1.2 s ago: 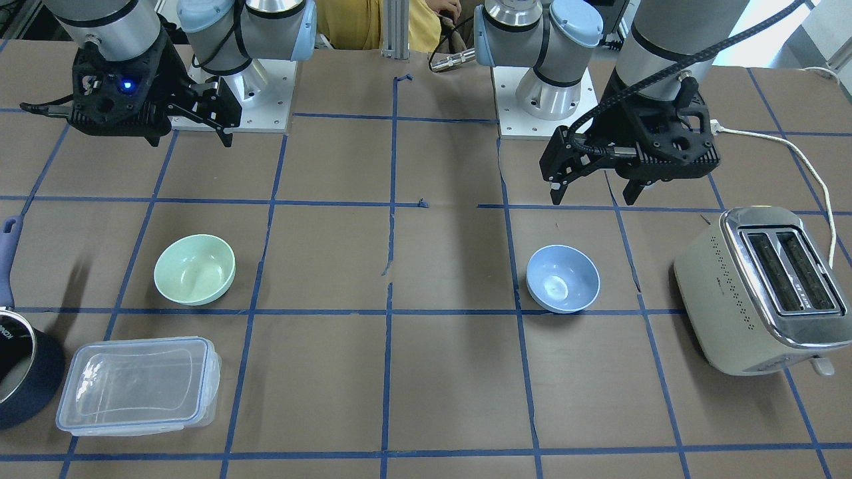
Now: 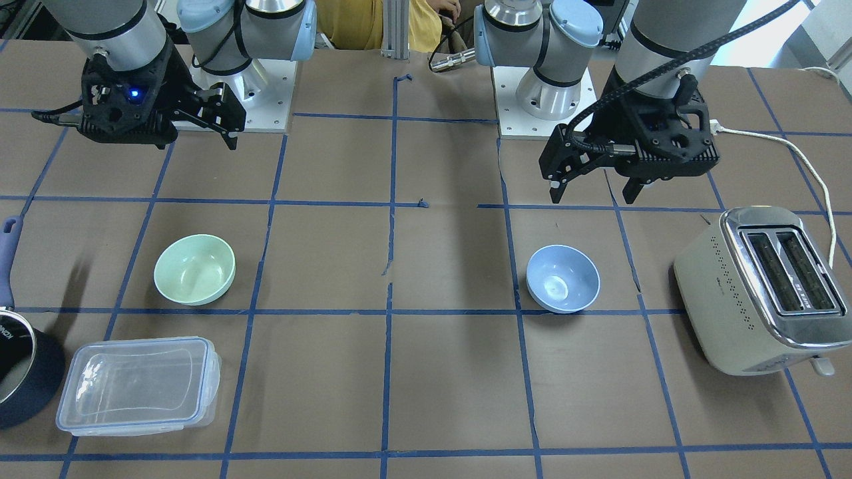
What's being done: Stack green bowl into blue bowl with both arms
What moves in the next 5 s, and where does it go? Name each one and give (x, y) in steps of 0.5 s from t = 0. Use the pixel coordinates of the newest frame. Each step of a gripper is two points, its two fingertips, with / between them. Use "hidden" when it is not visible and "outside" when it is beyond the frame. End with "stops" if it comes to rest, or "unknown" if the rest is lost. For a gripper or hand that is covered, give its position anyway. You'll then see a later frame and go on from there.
green bowl: (194, 269) (194, 269) (194, 269) (194, 269) (194, 269) (194, 269) (194, 269) (194, 269) (194, 269) (183, 280) (171, 293)
blue bowl: (563, 278) (563, 278) (563, 278) (563, 278) (563, 278) (562, 278) (556, 281) (549, 283) (493, 290) (448, 291) (407, 290)
robot's left gripper: (627, 194)/(560, 196) (628, 193)/(560, 195) (628, 193)/(561, 195) (628, 193)/(561, 195) (646, 217)/(583, 216) (644, 252)/(593, 249) (619, 272)/(573, 269) (589, 282)/(576, 281) (539, 286)/(537, 286) (426, 272)/(424, 272) (410, 275)/(408, 275)
robot's right gripper: (233, 146)/(168, 145) (233, 147)/(169, 146) (232, 147)/(167, 146) (233, 147)/(168, 146) (232, 153)/(167, 153) (230, 205)/(167, 205) (237, 271)/(179, 270) (249, 290)/(197, 289) (249, 291)/(201, 289) (230, 294)/(210, 293) (213, 300)/(209, 300)

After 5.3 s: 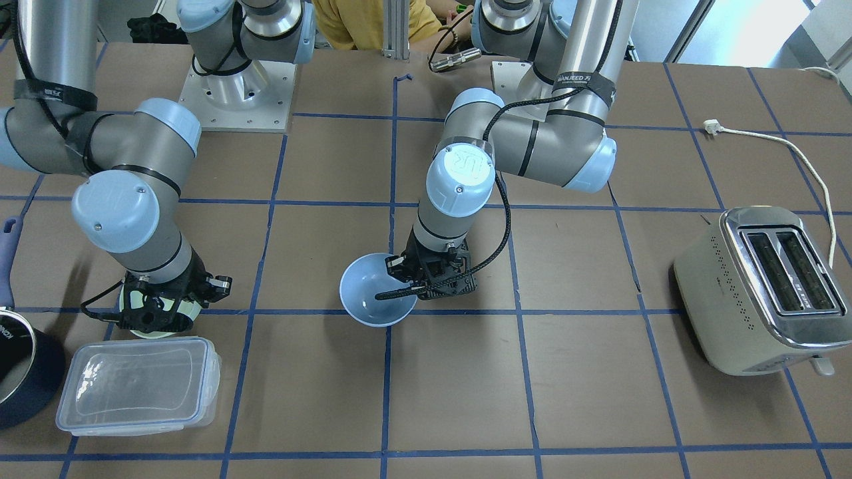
green bowl: (162, 302) (171, 306) (208, 307) (267, 305) (327, 303) (369, 299) (377, 294) (385, 289) stops
robot's left gripper: (418, 279)/(416, 280) (427, 279)/(415, 281) (501, 278)/(457, 281) (603, 239)/(544, 241) (645, 209)/(580, 209) (645, 195)/(579, 200) (622, 187)/(558, 190) stops
robot's right gripper: (204, 303)/(201, 303) (217, 306)/(213, 305) (246, 309)/(243, 309) (310, 307)/(306, 307) (388, 313)/(384, 312) (410, 307)/(407, 307) (414, 299)/(410, 298) (420, 297)/(407, 295) (402, 298)/(350, 285) (313, 264)/(251, 251) (245, 189)/(179, 180)

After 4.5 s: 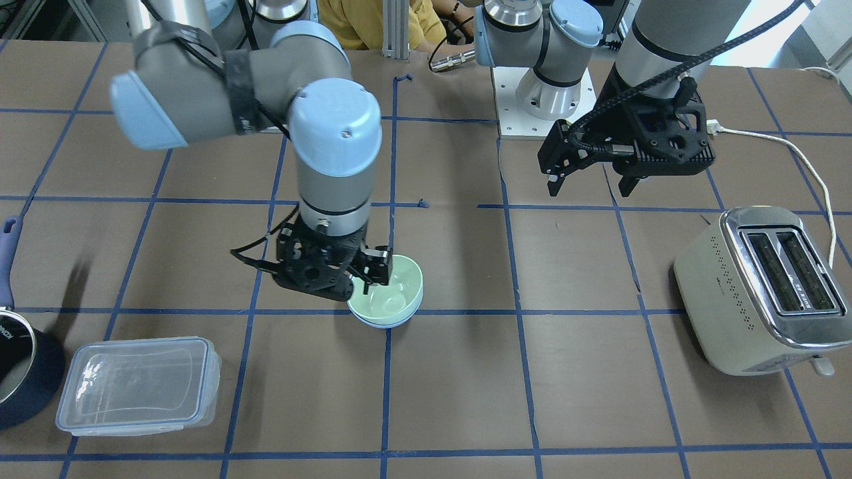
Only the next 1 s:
robot's right gripper: (316, 266)/(255, 253) (246, 191)/(180, 182) (242, 170)/(178, 162)

